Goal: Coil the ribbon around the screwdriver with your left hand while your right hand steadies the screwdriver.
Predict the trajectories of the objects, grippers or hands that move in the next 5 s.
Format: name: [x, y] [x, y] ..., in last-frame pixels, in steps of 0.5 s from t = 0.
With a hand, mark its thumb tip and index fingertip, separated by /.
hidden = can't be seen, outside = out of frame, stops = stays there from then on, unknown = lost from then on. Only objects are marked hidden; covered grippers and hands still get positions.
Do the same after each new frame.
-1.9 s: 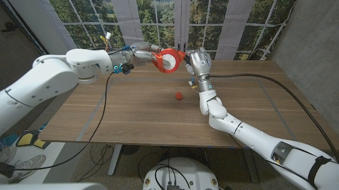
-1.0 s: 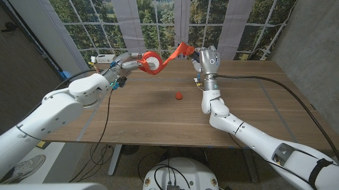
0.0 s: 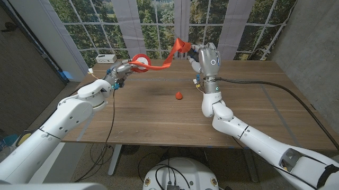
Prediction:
orange ribbon roll: [140, 63] [142, 56] [145, 47] [151, 37] [158, 26] [165, 21] [171, 26] [170, 38] [163, 48] [157, 54] [152, 57]
black-handled screwdriver: [187, 50] [179, 54] [173, 58] [171, 62] [170, 66] [169, 68] [171, 66] [174, 61] [179, 55] [182, 52] [180, 52]
left robot hand: [140, 66]/[136, 60] [143, 57]/[138, 52] [146, 49]/[141, 44] [153, 38]/[146, 32] [159, 27]/[151, 20] [168, 23]/[159, 14] [174, 28]/[165, 18] [172, 40]/[164, 29] [165, 50]/[158, 39] [159, 56]/[151, 46] [154, 59]/[146, 50]
right robot hand: [189, 57]/[191, 47] [182, 61]/[183, 51] [176, 66]/[176, 55] [174, 70]/[173, 59] [172, 73]/[171, 63] [173, 74]/[171, 65] [175, 72]/[174, 63] [180, 68]/[178, 58] [184, 64]/[184, 54] [187, 61]/[188, 51] [186, 62]/[186, 52]

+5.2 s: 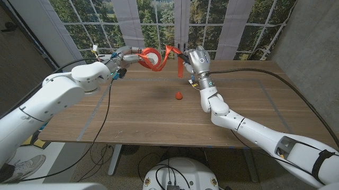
orange ribbon roll: [150, 58] [146, 62] [142, 67] [140, 72] [139, 78] [139, 83] [140, 87] [141, 90] [141, 91] [142, 90] [143, 92]
black-handled screwdriver: [179, 53] [177, 59] [180, 66] [183, 74] [184, 82] [185, 87] [186, 90] [187, 94] [188, 95] stops
left robot hand: [153, 60]/[145, 51] [148, 65]/[140, 56] [144, 69]/[137, 60] [142, 74]/[135, 65] [141, 80]/[135, 71] [141, 85]/[136, 75] [142, 89]/[138, 79] [142, 93]/[139, 83] [142, 94]/[140, 84] [142, 88]/[138, 79] [144, 82]/[136, 70]
right robot hand: [185, 63]/[185, 53] [185, 67]/[185, 57] [189, 73]/[187, 63] [191, 80]/[189, 71] [193, 87]/[190, 77] [193, 93]/[190, 83] [194, 97]/[190, 86] [195, 100]/[191, 89] [196, 101]/[192, 90] [197, 99]/[194, 87] [196, 95]/[195, 82]

